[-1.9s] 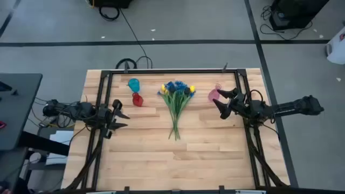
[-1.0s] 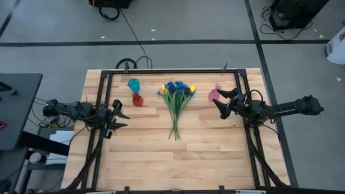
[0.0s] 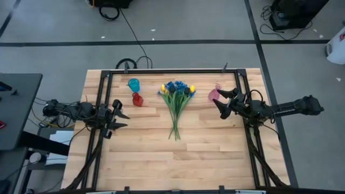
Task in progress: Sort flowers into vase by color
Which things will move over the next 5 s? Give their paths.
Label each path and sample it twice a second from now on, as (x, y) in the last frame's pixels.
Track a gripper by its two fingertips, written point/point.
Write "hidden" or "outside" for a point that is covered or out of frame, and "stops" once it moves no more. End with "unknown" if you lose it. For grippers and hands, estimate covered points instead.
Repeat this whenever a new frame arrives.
black tulip: (174, 107) (174, 107) (174, 107) (174, 107) (174, 107) (174, 107) (174, 107) (175, 106) (176, 105) (178, 101) (172, 97)
robot's left gripper: (129, 119)/(127, 126) (129, 119)/(127, 125) (125, 110)/(123, 116) (127, 107)/(126, 113) (139, 111)/(139, 117) (165, 123)/(166, 129) (173, 115)/(176, 118) (172, 109)/(176, 112) (175, 109)/(177, 110) (177, 107)/(177, 107) (169, 97)/(169, 98)
robot's right gripper: (213, 99)/(217, 90) (213, 99)/(217, 90) (213, 98)/(217, 90) (217, 94)/(219, 88) (213, 98)/(215, 90) (200, 99)/(205, 90) (199, 100)/(204, 89) (199, 101)/(204, 90) (199, 101)/(204, 90) (199, 102)/(204, 91) (198, 104)/(203, 93)

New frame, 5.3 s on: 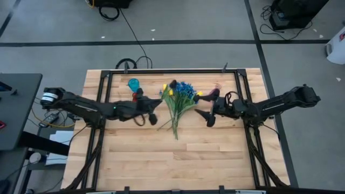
black tulip: (164, 97) (155, 99) (145, 101) (139, 100) (134, 96) (129, 91) (130, 87) (136, 85) (140, 85) (143, 84) (144, 84)
robot's left gripper: (162, 100)/(162, 101) (151, 103)/(151, 103) (143, 104)/(143, 104) (140, 100)/(140, 101) (137, 99)/(137, 100) (134, 92)/(134, 93) (134, 87)/(134, 88) (140, 87)/(140, 87) (142, 86)/(142, 86) (144, 87)/(144, 88) (145, 88)/(145, 89)
robot's right gripper: (194, 110)/(196, 98) (169, 105)/(173, 94) (157, 103)/(162, 93) (154, 101)/(161, 91) stops

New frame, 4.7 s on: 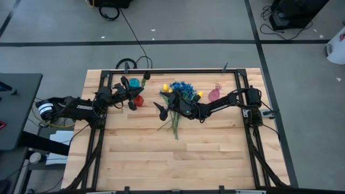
robot's left gripper: (144, 87)/(144, 88) (145, 89)/(145, 90) (145, 90)/(145, 91) (144, 87)/(146, 91) (142, 86)/(144, 91) (138, 90)/(140, 94) (135, 91)/(138, 96) (134, 95)/(137, 99) (137, 104)/(138, 108) (141, 116)/(141, 120) (147, 124)/(147, 129)
robot's right gripper: (154, 102)/(161, 92) (154, 103)/(161, 93) (154, 102)/(161, 93) (154, 102)/(161, 93) (155, 103)/(162, 94) (157, 103)/(163, 94) (160, 103)/(167, 94) (168, 104)/(175, 94) (172, 108)/(178, 98) (175, 113)/(180, 103) (180, 105)/(187, 95)

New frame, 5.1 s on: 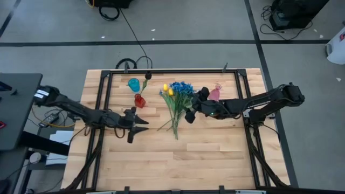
black tulip: (183, 109) (183, 109) (183, 109) (184, 110) (184, 110) (185, 111) (182, 130) (182, 130) (182, 130) (182, 129) (184, 110)
robot's left gripper: (149, 124)/(149, 129) (167, 121)/(169, 126) (180, 113)/(182, 118) (181, 110)/(182, 114) (181, 111)/(181, 111) (178, 115)/(178, 115) (176, 129)/(176, 130) (176, 125)/(175, 131) (177, 126)/(177, 132) (176, 127)/(176, 128) (177, 111)/(177, 111)
robot's right gripper: (180, 105)/(187, 95) (185, 103)/(192, 92) (190, 101)/(197, 90) (191, 99)/(198, 89) (191, 99)/(198, 89) (195, 99)/(203, 89) (194, 100)/(202, 90) (194, 101)/(202, 90) (194, 101)/(201, 90) (194, 100)/(202, 90) (198, 108)/(206, 96)

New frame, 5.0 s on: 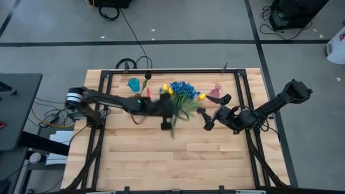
black tulip: (184, 110) (168, 93) (141, 75) (136, 65) (128, 67) (128, 68) (132, 68) (135, 73) (138, 77) (141, 79) (142, 81)
robot's left gripper: (177, 111)/(177, 111) (161, 92)/(161, 92) (139, 78)/(139, 78) (136, 69)/(136, 69) (129, 74)/(129, 74) (130, 76)/(131, 76) (135, 74)/(135, 75) (139, 79)/(139, 79) (139, 84)/(140, 84) (141, 86)/(142, 86) (142, 87)/(143, 88)
robot's right gripper: (198, 108)/(206, 96) (197, 108)/(204, 97) (194, 106)/(201, 94) (193, 106)/(199, 94) (193, 105)/(199, 94) (193, 103)/(199, 92) (192, 102)/(199, 91) (192, 103)/(199, 92) (192, 103)/(199, 92) (179, 104)/(185, 93) (168, 108)/(173, 97)

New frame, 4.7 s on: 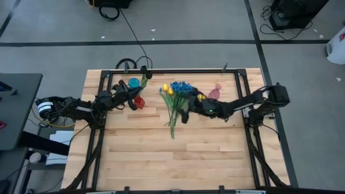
robot's left gripper: (142, 87)/(142, 88) (142, 88)/(144, 90) (142, 87)/(144, 91) (144, 87)/(147, 91) (144, 86)/(147, 90) (139, 89)/(141, 94) (131, 89)/(134, 93) (137, 103)/(139, 108) (146, 116)/(146, 121) (152, 119)/(152, 124) (164, 120)/(165, 125)
robot's right gripper: (171, 106)/(176, 95) (168, 108)/(173, 97) (169, 108)/(173, 97) (170, 109)/(175, 98) (175, 107)/(180, 96) (175, 106)/(181, 95) (175, 107)/(181, 96) (175, 106)/(181, 96) (172, 109)/(178, 99) (172, 105)/(179, 95) (175, 100)/(182, 90)

